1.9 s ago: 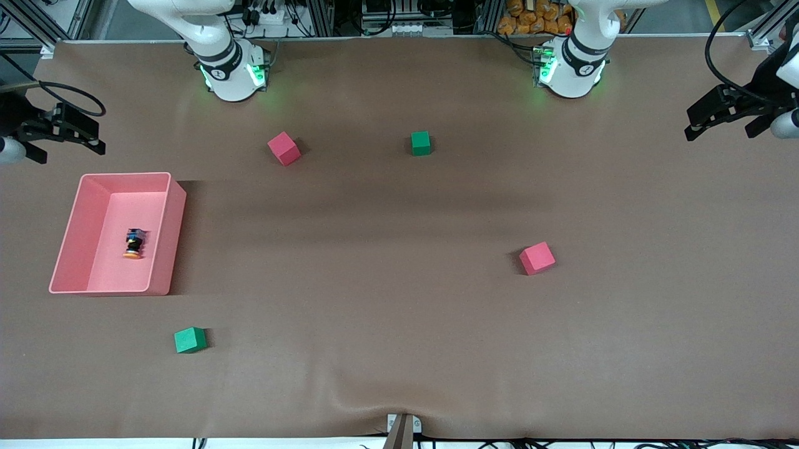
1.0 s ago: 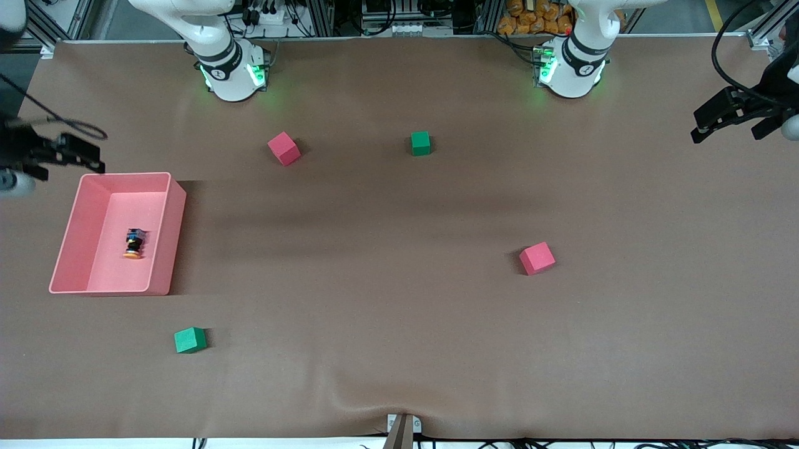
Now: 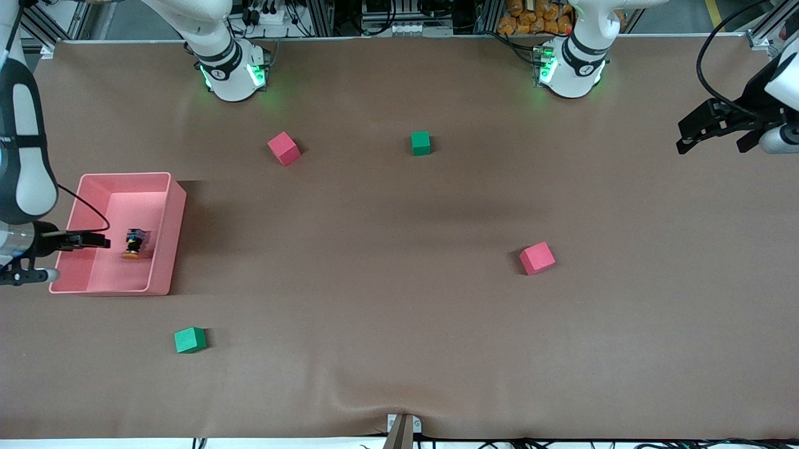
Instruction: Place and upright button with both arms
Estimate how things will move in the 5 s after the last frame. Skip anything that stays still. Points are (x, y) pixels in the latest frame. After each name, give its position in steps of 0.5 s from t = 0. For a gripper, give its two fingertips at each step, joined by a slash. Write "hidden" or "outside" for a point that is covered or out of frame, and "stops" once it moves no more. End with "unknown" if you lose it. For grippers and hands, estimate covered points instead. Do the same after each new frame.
black push button with orange cap: (134, 243) (134, 243) (134, 243) (134, 243) (129, 247) (133, 249) (190, 253) (299, 255) (379, 244) (414, 232) (416, 229)
robot's left gripper: (681, 150)/(737, 148) (680, 151)/(736, 149) (679, 151)/(736, 149) (670, 151)/(726, 150) (665, 155)/(721, 155) (670, 155)/(726, 155) (676, 155)/(732, 156) (676, 155)/(733, 156) (681, 156)/(738, 156) (690, 153)/(748, 153) (698, 151)/(757, 153)
robot's right gripper: (72, 247)/(107, 244) (105, 248)/(136, 246) (115, 245)/(143, 243) (126, 245)/(142, 244) (120, 249)/(130, 248) (101, 248)/(112, 247) (191, 254)/(203, 255) (303, 260)/(315, 261) (377, 246)/(388, 246) (411, 227)/(422, 227) (405, 234)/(425, 233)

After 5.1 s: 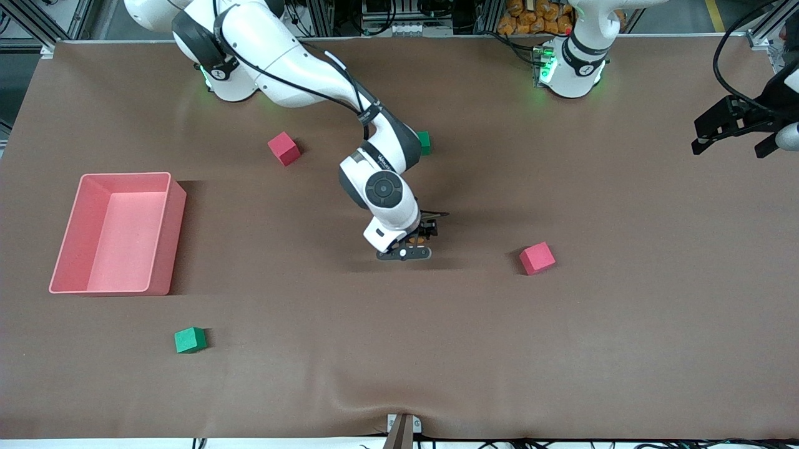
robot's left gripper: (697, 151)/(755, 153) (686, 146)/(741, 150) (600, 160)/(647, 172) (482, 177)/(522, 185) (426, 201)/(462, 204) (414, 213)/(447, 218) (405, 216)/(437, 222) (406, 219)/(432, 224) (407, 222)/(429, 225) (408, 221)/(425, 224) (411, 223)/(422, 225)
robot's right gripper: (400, 238)/(427, 236) (358, 271)/(393, 274) (235, 284)/(271, 298) (134, 243)/(173, 256) (92, 195)/(133, 208) (86, 151)/(128, 164) (63, 159)/(112, 163) (45, 162)/(99, 160) (41, 168)/(96, 166) stops

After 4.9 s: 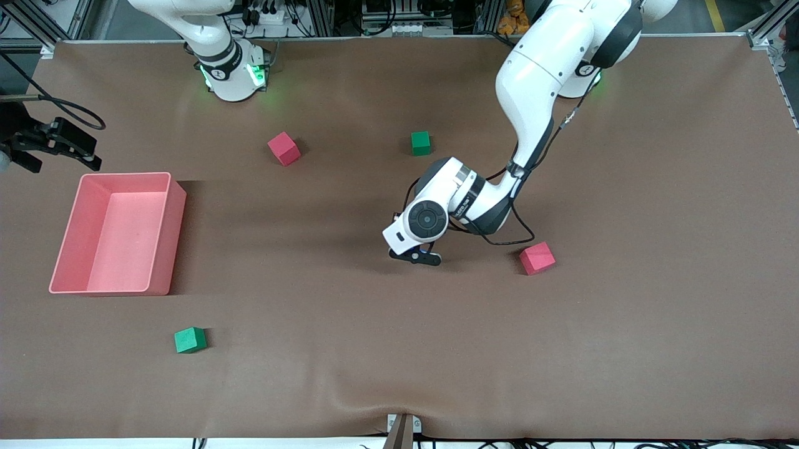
black push button with orange cap: hidden hidden hidden hidden (413, 299) (411, 297) (410, 296) (402, 269) (400, 248) (401, 240) (401, 237)
robot's left gripper: (411, 222)/(422, 224) (408, 226)/(420, 227) (405, 246)/(418, 246) (402, 281)/(415, 279) (402, 295)/(415, 292) (411, 304)/(423, 300) (400, 300)/(413, 296) (388, 263)/(400, 259) (399, 248)/(409, 244) (397, 244)/(407, 239) (382, 233)/(409, 222)

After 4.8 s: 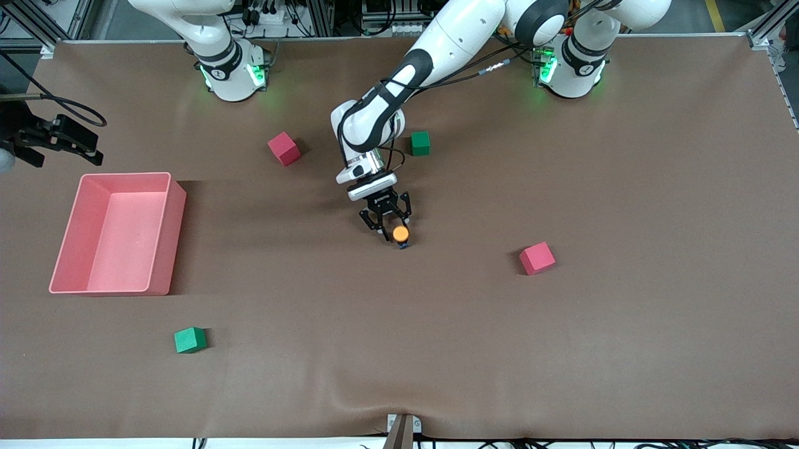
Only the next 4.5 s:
robot's left gripper: (389, 240)/(407, 232) (373, 220)/(402, 209) (350, 193)/(384, 183) (404, 216)/(447, 204) (533, 236)/(583, 226) (634, 219)/(685, 216) (633, 180)/(684, 179) (638, 141)/(689, 138) (657, 119)/(710, 116) (667, 115)/(721, 110)

